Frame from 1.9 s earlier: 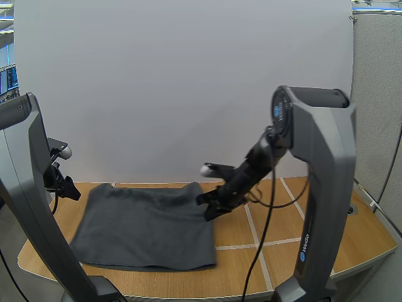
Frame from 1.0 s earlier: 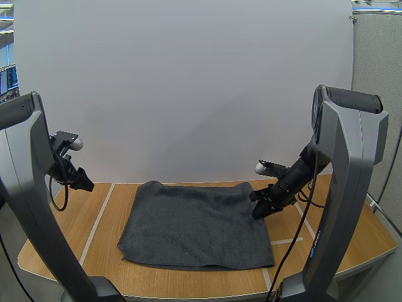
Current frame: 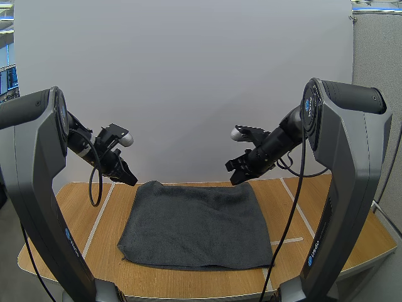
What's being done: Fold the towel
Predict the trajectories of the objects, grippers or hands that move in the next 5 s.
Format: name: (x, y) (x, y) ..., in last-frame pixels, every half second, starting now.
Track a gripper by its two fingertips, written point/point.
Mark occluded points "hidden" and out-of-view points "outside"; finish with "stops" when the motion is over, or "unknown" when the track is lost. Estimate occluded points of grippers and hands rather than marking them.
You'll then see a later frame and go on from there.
robot's left gripper: (125, 175)/(133, 181) (149, 196)/(149, 196) (149, 229)/(149, 229) (147, 233)/(147, 233) (147, 235)/(147, 235) stops
robot's right gripper: (239, 183)/(242, 183) (209, 196)/(209, 196) (209, 201)/(209, 201) (209, 184)/(209, 184) (205, 197)/(205, 197) (208, 198)/(208, 198) (218, 186)/(218, 186) (210, 182)/(210, 182) (207, 197)/(207, 197) (212, 198)/(212, 198) (214, 190)/(214, 190)

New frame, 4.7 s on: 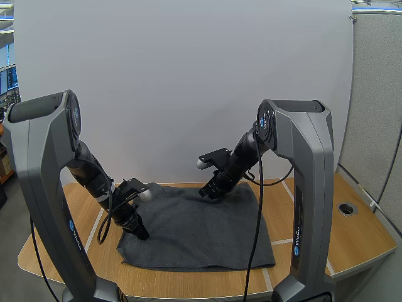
robot's left gripper: (145, 236)/(145, 236) (145, 237)/(145, 237) (144, 238)/(144, 238) (143, 239)/(143, 239) (136, 241)/(136, 241) (138, 240)/(138, 240) (141, 204)/(141, 204) (134, 198)/(134, 198) (146, 197)/(146, 197) (142, 197)/(142, 197) (141, 196)/(141, 196)
robot's right gripper: (213, 199)/(213, 199) (214, 184)/(214, 184) (217, 176)/(217, 176) (226, 189)/(226, 189) (229, 192)/(229, 192) (224, 182)/(224, 182) (230, 208)/(230, 208) (236, 235)/(236, 235) (241, 247)/(241, 247) (255, 247)/(255, 247) (259, 256)/(259, 256)

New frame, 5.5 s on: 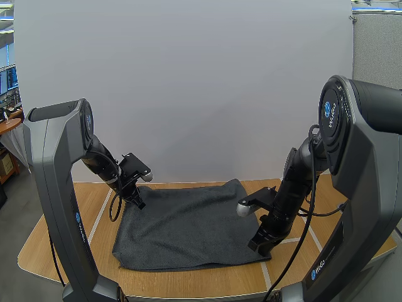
robot's left gripper: (140, 201)/(140, 201) (140, 200)/(140, 200) (140, 200)/(140, 200) (139, 200)/(139, 200) (135, 200)/(135, 200) (137, 172)/(142, 177) (115, 158)/(126, 165) (105, 163)/(117, 171) (104, 164)/(116, 173) (102, 166)/(115, 175) (101, 166)/(114, 175)
robot's right gripper: (264, 256)/(264, 256) (265, 256)/(265, 256) (267, 259)/(267, 259) (270, 260)/(270, 260) (272, 260)/(272, 260) (263, 222)/(263, 222) (254, 194)/(270, 186) (252, 198)/(268, 196) (249, 213)/(264, 214) (243, 215)/(256, 217) (246, 215)/(246, 215)

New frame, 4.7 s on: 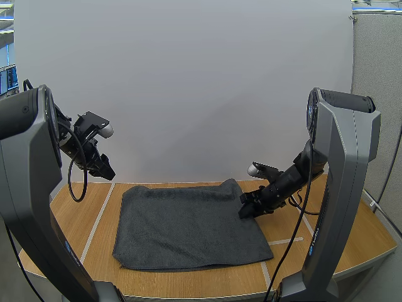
dark gray towel: (188, 227) (188, 226) (176, 227) (163, 227) (158, 227) (155, 226) (152, 227) stops
robot's left gripper: (102, 167)/(115, 175) (101, 166)/(114, 175) (87, 170)/(100, 178) (44, 178)/(59, 186) (36, 181)/(50, 189) (36, 180)/(50, 189) (36, 181)/(51, 188) (36, 181)/(51, 188) (36, 181)/(51, 188) (36, 181)/(51, 188) (61, 174)/(74, 184)
robot's right gripper: (241, 216)/(251, 217) (244, 209)/(244, 209) (210, 199)/(210, 199) (168, 200)/(168, 200) (138, 205)/(138, 205) (133, 207)/(133, 207) (128, 202)/(129, 202) (119, 215)/(122, 214) (100, 202)/(121, 195) (136, 199)/(146, 194) (165, 238)/(165, 238)

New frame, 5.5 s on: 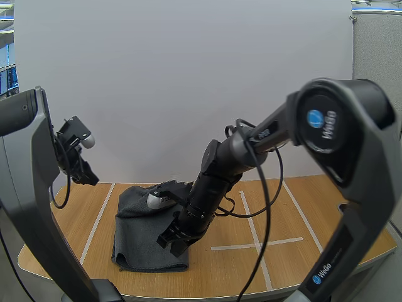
robot's left gripper: (84, 168)/(94, 180) (117, 171)/(124, 183) (134, 175)/(140, 188) (150, 201)/(154, 214) (163, 204)/(167, 216) (153, 195)/(159, 207) (147, 192)/(148, 192) (134, 186)/(134, 186) (139, 186)/(145, 194) (147, 188)/(152, 195) (148, 196)/(155, 206)
robot's right gripper: (174, 256)/(174, 256) (175, 256)/(175, 256) (173, 263)/(173, 263) (172, 265)/(172, 265) (172, 265)/(172, 265) (171, 267)/(171, 267) (171, 269)/(171, 269) stops

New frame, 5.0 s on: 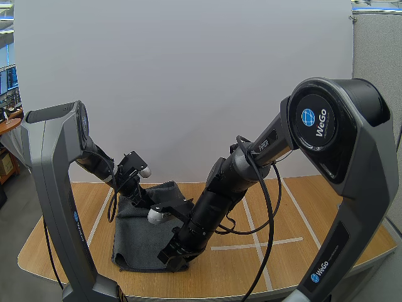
dark gray towel: (151, 228) (151, 228) (151, 227) (150, 225) (150, 225) (150, 225) (148, 223) (145, 221) (148, 224) (151, 229) (153, 233)
robot's left gripper: (148, 196)/(155, 206) (154, 202)/(155, 203) (152, 193)/(152, 193) (133, 186)/(133, 186) (126, 181)/(135, 188) (137, 181)/(138, 182) (143, 203)/(143, 203) (137, 198)/(137, 198) (144, 212)/(144, 212) (147, 220)/(147, 220) (142, 207)/(142, 207)
robot's right gripper: (170, 271)/(170, 271) (170, 271)/(170, 271) (170, 271)/(170, 271) (170, 271)/(170, 271) (170, 271)/(170, 271) (170, 271)/(170, 271) (170, 272)/(170, 272) (170, 273)/(170, 273) (164, 241)/(164, 241) (171, 255)/(171, 255) (176, 261)/(176, 261)

